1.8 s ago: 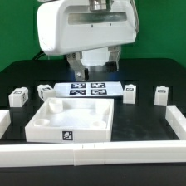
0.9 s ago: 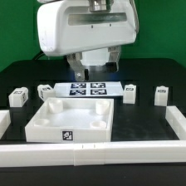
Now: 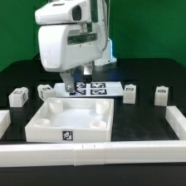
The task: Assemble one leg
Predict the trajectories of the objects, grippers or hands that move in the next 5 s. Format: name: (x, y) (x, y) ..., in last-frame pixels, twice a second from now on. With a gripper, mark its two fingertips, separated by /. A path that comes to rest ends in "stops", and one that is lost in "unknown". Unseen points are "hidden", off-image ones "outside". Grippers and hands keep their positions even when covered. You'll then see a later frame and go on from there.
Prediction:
white square tabletop: (72, 120) (72, 120) (72, 120) (72, 120) (72, 120) (73, 120) (74, 119) (82, 120) (106, 123) (132, 126) (139, 126)
gripper: (72, 90)/(85, 83) (72, 92)/(85, 84) (78, 96)/(78, 88) (71, 97)/(74, 88) (74, 108)/(78, 98) (74, 108)/(77, 101) (75, 105)/(76, 104) (74, 104)/(74, 103) (98, 110)/(98, 109) (123, 113)/(122, 112) (124, 115)/(123, 110)

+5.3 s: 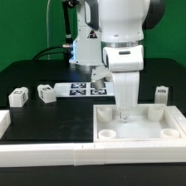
gripper: (125, 118)/(122, 107) (125, 119)/(122, 106) (123, 98)/(124, 89) (120, 97)/(128, 89) (118, 95)/(140, 89) (133, 91)/(160, 89) (145, 89)/(172, 88) (140, 88)/(166, 88) (139, 86)/(165, 85) (150, 89)/(176, 88) (150, 92)/(175, 92)

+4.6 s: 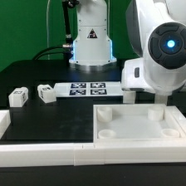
white table leg with tags: (161, 96) (161, 96) (162, 92) (162, 84) (163, 76) (164, 72) (166, 71) (168, 69) (165, 72) (167, 82) (170, 94)
gripper: (150, 89)/(176, 89) (150, 92)/(175, 92) (157, 92)/(168, 92) (157, 91)/(168, 91) (157, 67)/(169, 67) (161, 72)/(173, 72) (159, 66)/(173, 65) (162, 70)/(175, 68) (156, 76)/(170, 73) (153, 81)/(167, 79) (160, 100)/(176, 97)

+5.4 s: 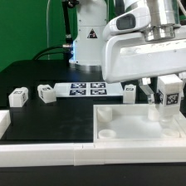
white table leg with tags: (169, 98) (168, 105) (172, 108) (171, 110) (170, 113) stops
gripper: (158, 103)/(174, 100) (155, 112)/(171, 110) (162, 112)/(177, 109) (160, 119)/(175, 116) (151, 120)/(183, 115) (152, 116)/(184, 110) (154, 105)/outside (148, 112)/(183, 104) (156, 112)/(177, 107) (158, 111)/(175, 108) (162, 108)/(177, 111)

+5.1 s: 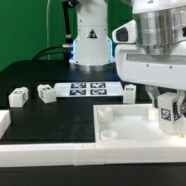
gripper: (162, 108)/(177, 111) (161, 107)/(179, 114) (155, 108)/outside (153, 114)/outside (162, 113)/(177, 109) (162, 112)/(179, 110) (165, 110)/(179, 113) (160, 109)/(184, 115) (153, 114)/outside (153, 118)/(183, 110) (161, 116)/(176, 113)

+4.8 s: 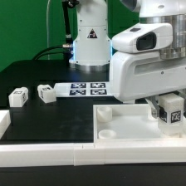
gripper: (161, 116)/(175, 112) (162, 115)/(179, 114) (168, 113)/(182, 116) (165, 112)/outside (159, 114)/outside (159, 114)/outside (167, 114)/(182, 111) (166, 114)/(183, 114) (170, 112)/(181, 116) (167, 109)/outside (162, 112)/outside

